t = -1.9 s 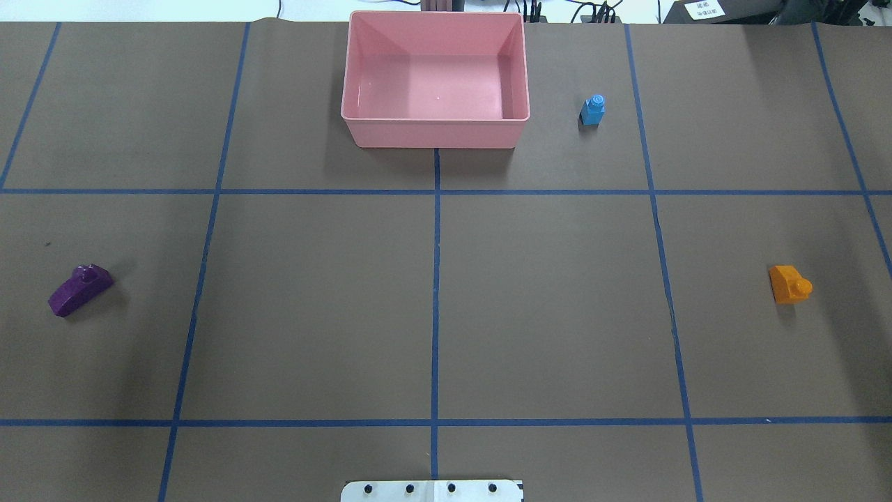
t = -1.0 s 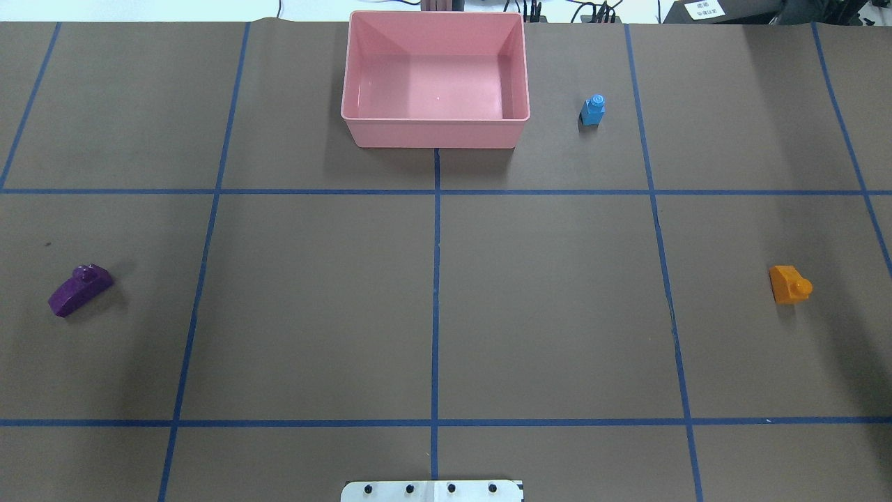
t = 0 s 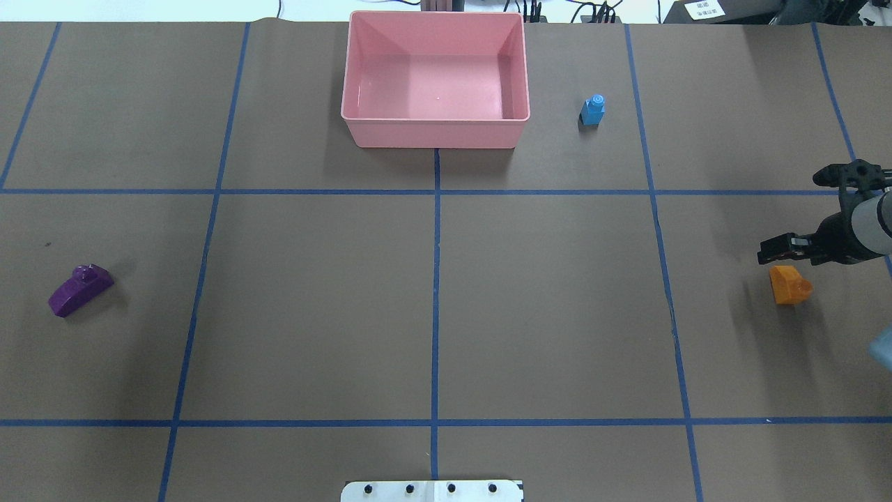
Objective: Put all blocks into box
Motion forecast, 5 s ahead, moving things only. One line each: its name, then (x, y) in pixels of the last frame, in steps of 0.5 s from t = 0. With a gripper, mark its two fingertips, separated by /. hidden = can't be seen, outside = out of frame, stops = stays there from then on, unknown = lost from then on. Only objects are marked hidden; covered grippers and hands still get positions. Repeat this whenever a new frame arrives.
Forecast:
orange block: (790, 284) (790, 284) (783, 284) (764, 256) (663, 169) (574, 97) (523, 59) (488, 42) (487, 81) (486, 107) (486, 107)
robot's left gripper: outside outside outside outside outside outside outside outside (21, 166)/(57, 187) (48, 227)/(81, 258) (60, 263)/(90, 297)
robot's right gripper: (761, 257)/(810, 258) (764, 274)/(806, 274) (764, 284)/(785, 284) (743, 255)/(761, 254) (647, 166)/(664, 168) (541, 78)/(560, 80) (489, 35)/(508, 37) (471, 61)/(490, 62) (451, 48)/(501, 53) (481, 31)/(534, 35) (499, 31)/(552, 34)

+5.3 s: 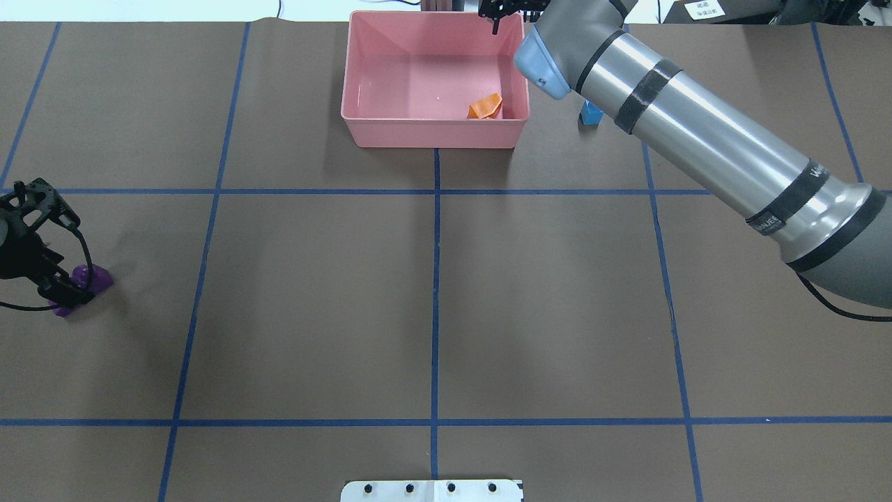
purple block: (81, 289) (82, 287) (92, 273) (151, 186) (255, 96) (325, 52) (367, 54) (383, 88) stops
small blue block: (592, 110) (592, 110) (592, 110) (592, 110) (592, 110) (592, 110) (592, 110) (592, 110) (592, 110) (593, 109) (550, 37)
robot's left gripper: (63, 271)/(92, 306) (78, 285)/(91, 301) (84, 266)/(95, 278) (130, 183)/(147, 189) (248, 87)/(267, 85) (317, 26)/(336, 20) (346, 35)/(380, 25) (350, 42)/(400, 26) (353, 41)/(403, 25) (356, 42)/(406, 27) (337, 52)/(389, 46)
robot's right gripper: (502, 33)/(554, 37) (509, 42)/(561, 44) (522, 47)/(573, 50) (574, 71)/(624, 69) (601, 93)/(648, 90) (605, 98)/(651, 94) (593, 91)/(638, 88) (577, 96)/(622, 92) (578, 109)/(612, 105) (585, 104)/(602, 103) (555, 14)/(572, 19)

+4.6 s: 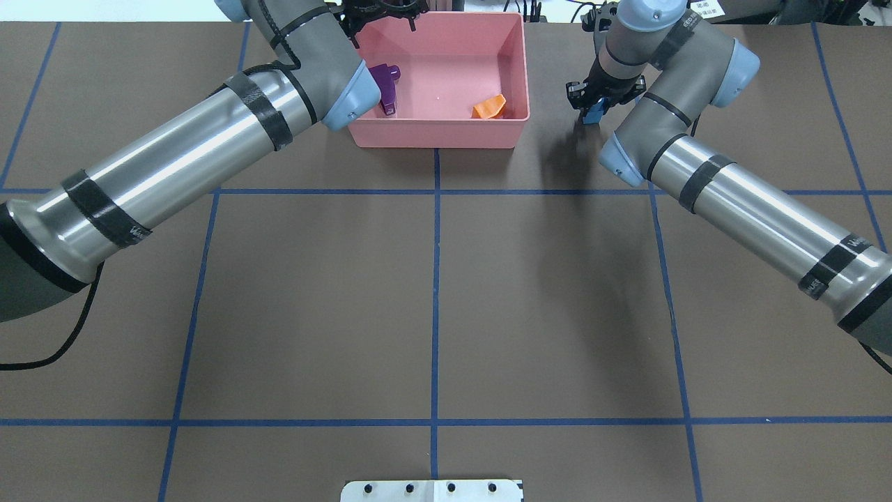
small blue block: (594, 109) (536, 14) (497, 47) (459, 92) (439, 116) stops
robot's left gripper: (356, 42)/(407, 28) (322, 55)/(373, 51) (262, 53)/(312, 52) (212, 86)/(261, 86) (131, 156)/(181, 158) (17, 264)/(72, 265) outside outside outside outside outside
robot's right gripper: (584, 86)/(600, 85) outside/(553, 5) (472, 31)/(492, 38) (481, 29)/(534, 39) (568, 63)/(624, 68) (678, 143)/(736, 140) (770, 207)/(831, 199) (792, 219)/(855, 211) (799, 224)/(862, 217) stops

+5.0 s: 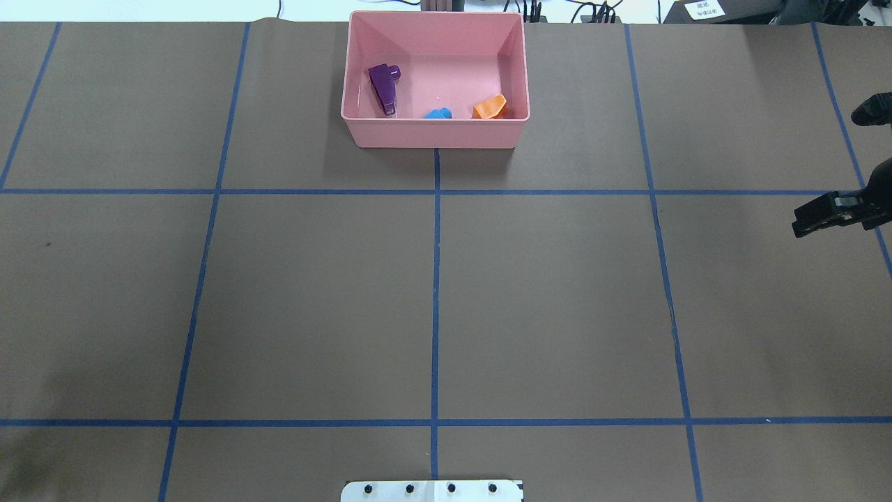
long blue block: hidden hidden hidden hidden (93, 348) (176, 235) (271, 138) (368, 43) (387, 74) (411, 99) (410, 99)
robot's left gripper: outside outside outside outside/(18, 487) (92, 315)/(110, 311) (202, 165)/(220, 154) (318, 33)/(337, 20) (353, 22)/(371, 12) (367, 48)/(397, 34) (318, 65)/(371, 61) (181, 95)/(233, 107)
robot's right gripper: (796, 230)/(859, 223) (795, 229)/(858, 222) (792, 227)/(855, 220) (791, 225)/(855, 218) (786, 220)/(849, 213) (781, 215)/(844, 208) (777, 210)/(839, 203) (776, 210)/(839, 202) (779, 211)/(842, 203) (838, 230)/outside outside

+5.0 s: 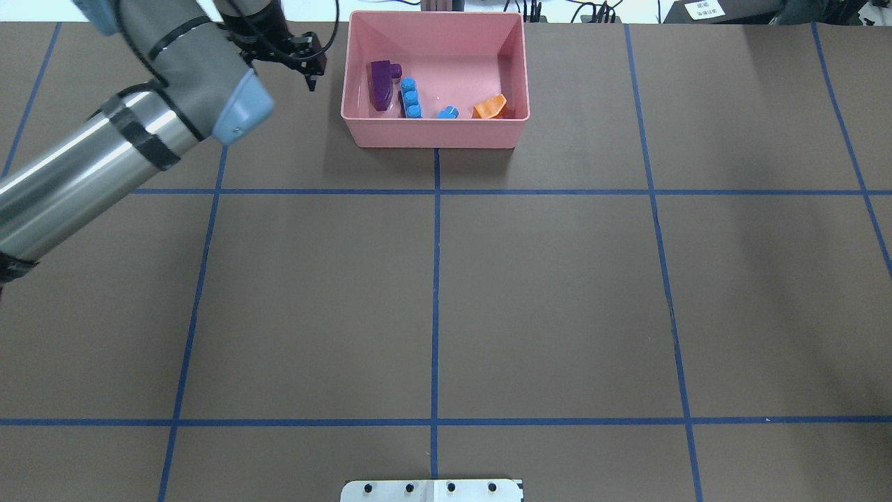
robot's left gripper: (171, 97)/(222, 109) (63, 111)/(111, 132) (51, 113)/(99, 134) (44, 120)/(92, 142) (44, 121)/(92, 143) (45, 121)/(93, 143) (45, 122)/(93, 143) (45, 121)/(93, 143) (46, 121)/(94, 143) stops
robot's right gripper: outside outside outside outside outside outside outside outside outside outside (849, 177)/(868, 176)

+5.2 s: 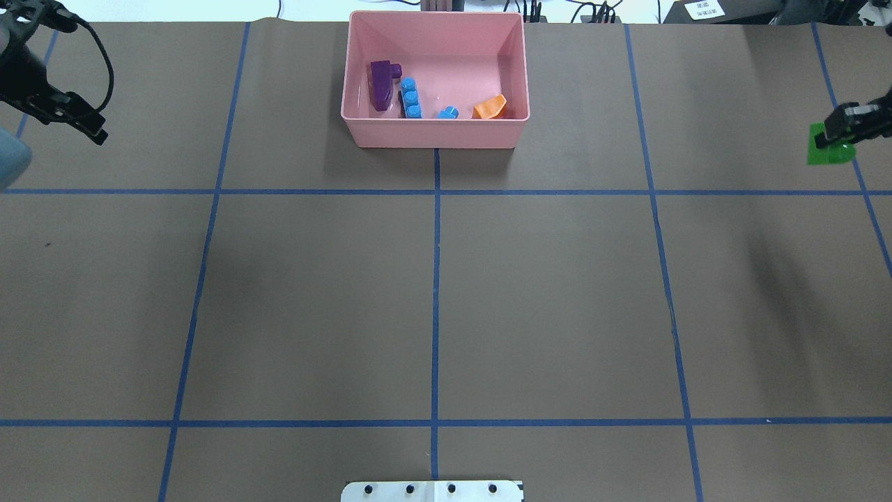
green block: (831, 144) (681, 54) hidden hidden (491, 78) (481, 66) stops
robot's left gripper: (52, 121)/(101, 140) (54, 120)/(104, 138) (55, 120)/(105, 138) (55, 120)/(104, 138) (54, 121)/(103, 139) (46, 119)/(96, 138) outside/(20, 121) outside outside outside outside
robot's right gripper: (817, 141)/(837, 141) (669, 48)/(690, 49) (536, 22)/(556, 24) (494, 40)/(513, 42) (482, 31)/(532, 37) (567, 27)/(624, 26) (760, 119)/(817, 110) outside outside outside outside

